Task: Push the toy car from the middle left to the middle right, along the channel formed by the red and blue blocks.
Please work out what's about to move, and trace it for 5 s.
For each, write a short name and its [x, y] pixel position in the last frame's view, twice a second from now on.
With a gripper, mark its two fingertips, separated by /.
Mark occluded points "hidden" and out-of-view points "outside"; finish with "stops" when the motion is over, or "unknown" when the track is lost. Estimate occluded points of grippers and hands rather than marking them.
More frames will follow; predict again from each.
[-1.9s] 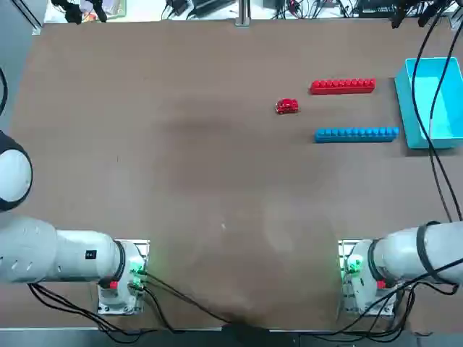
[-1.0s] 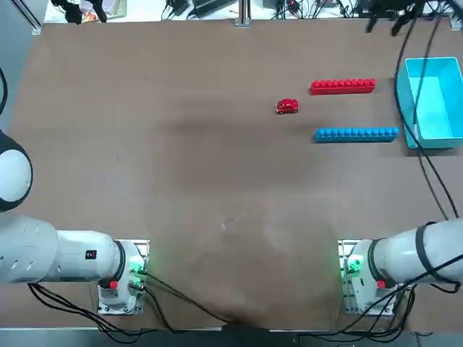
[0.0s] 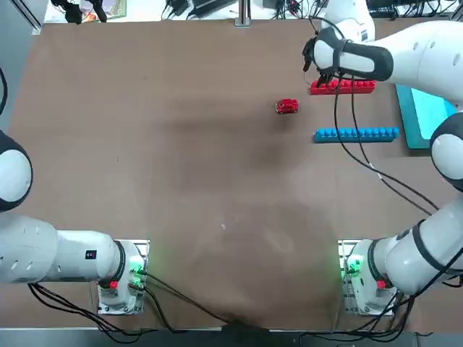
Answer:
right gripper: [305, 71]/[318, 87] [302, 77]/[309, 96] [295, 87]/[299, 105] [291, 94]/[296, 111] [291, 96]/[295, 113] [290, 99]/[294, 112] [290, 100]/[293, 112] [289, 101]/[292, 112] [288, 101]/[291, 113] stops

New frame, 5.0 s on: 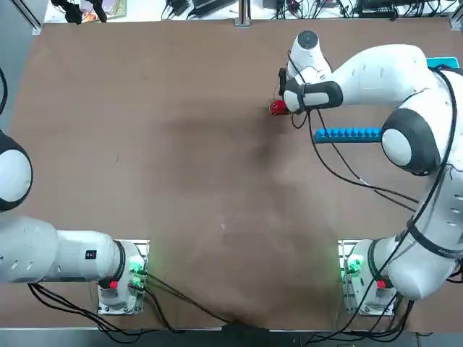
red toy car: [281, 107] [276, 108] [272, 108] [268, 108] [263, 109] [261, 109] [260, 109] [263, 110] [296, 107] [358, 103] [371, 101]
right gripper: [284, 101]/[287, 113] [280, 102]/[283, 113] [276, 102]/[279, 114] [271, 103]/[274, 114] [267, 103]/[270, 115] [264, 103]/[267, 115] [263, 103]/[266, 116] [262, 98]/[267, 119] [270, 80]/[276, 100] [284, 63]/[291, 84] [312, 43]/[326, 60]

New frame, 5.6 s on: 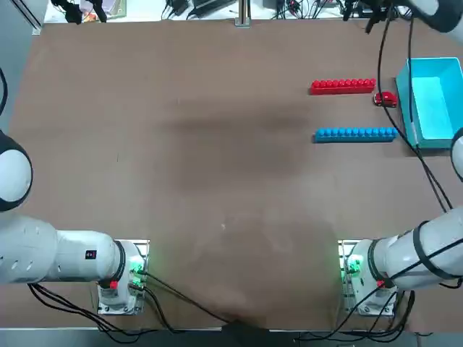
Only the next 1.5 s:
right gripper: [345, 20]/[367, 33] [369, 16]/[394, 23] [391, 20]/[416, 17] [392, 20]/[417, 17]

